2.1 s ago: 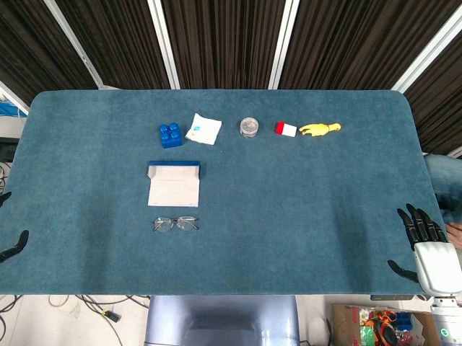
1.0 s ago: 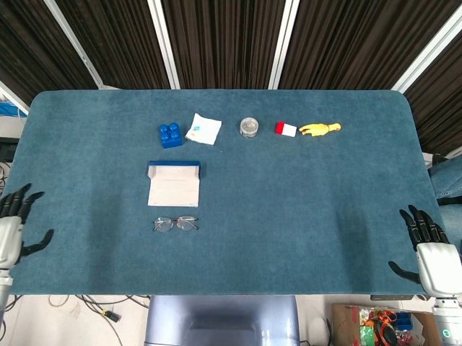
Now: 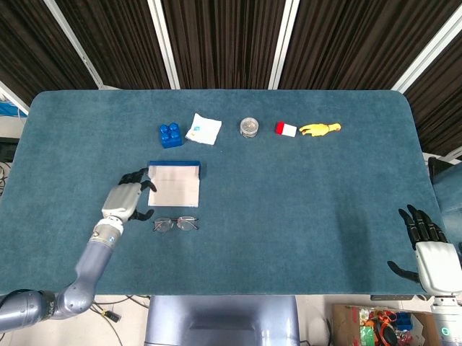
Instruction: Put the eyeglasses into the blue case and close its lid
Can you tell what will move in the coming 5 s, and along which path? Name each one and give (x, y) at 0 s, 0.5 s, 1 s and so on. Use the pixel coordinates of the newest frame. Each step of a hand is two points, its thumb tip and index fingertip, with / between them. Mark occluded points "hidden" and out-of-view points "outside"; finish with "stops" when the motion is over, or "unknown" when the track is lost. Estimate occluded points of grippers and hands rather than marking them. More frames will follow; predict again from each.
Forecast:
wire-frame eyeglasses: (175, 224) (175, 224) (175, 224) (175, 224) (175, 223) (174, 217) (173, 195) (172, 183) stops
left robot hand: (153, 210)/(156, 191) (167, 223)/(171, 207) (173, 224)/(175, 216) (173, 223)/(175, 218) (175, 221)/(174, 218) (174, 214)/(174, 212) (172, 194)/(172, 192) (171, 182)/(171, 180) (170, 178)/(170, 176) (176, 181)/(176, 172) (170, 187)/(174, 166)
right robot hand: (388, 262)/(399, 209) (390, 261)/(402, 208) (391, 260)/(404, 208) (391, 260)/(405, 208) stops

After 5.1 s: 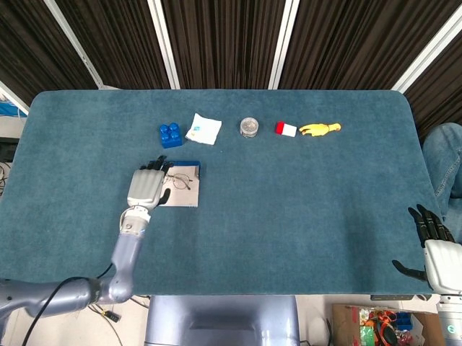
wire-frame eyeglasses: (172, 180) (172, 180) (172, 180) (172, 179) (173, 176) (175, 172) (176, 171) stops
left robot hand: (169, 189)/(173, 164) (159, 206)/(162, 176) (163, 209)/(165, 177) (167, 207)/(170, 176) (170, 204)/(173, 172) (172, 198)/(174, 168) (174, 196)/(177, 168) (173, 203)/(178, 173) (169, 211)/(175, 177) (168, 213)/(175, 179) (169, 205)/(178, 178)

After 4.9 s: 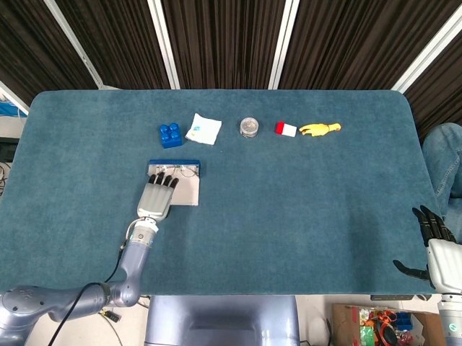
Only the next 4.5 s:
wire-frame eyeglasses: (178, 171) (178, 165) (179, 161) (179, 161) (178, 169) (176, 180) (175, 180) hidden hidden hidden
blue glasses case: (174, 182) (175, 174) (176, 166) (176, 166) (175, 172) (173, 180) stops
left robot hand: (169, 207)/(178, 179) (171, 197)/(179, 177) (170, 182)/(175, 164) (168, 181)/(172, 167) (163, 187)/(166, 172) (159, 188)/(162, 173) (161, 180)/(163, 164) (164, 173)/(166, 156) (165, 168)/(170, 145) (167, 167)/(174, 137)

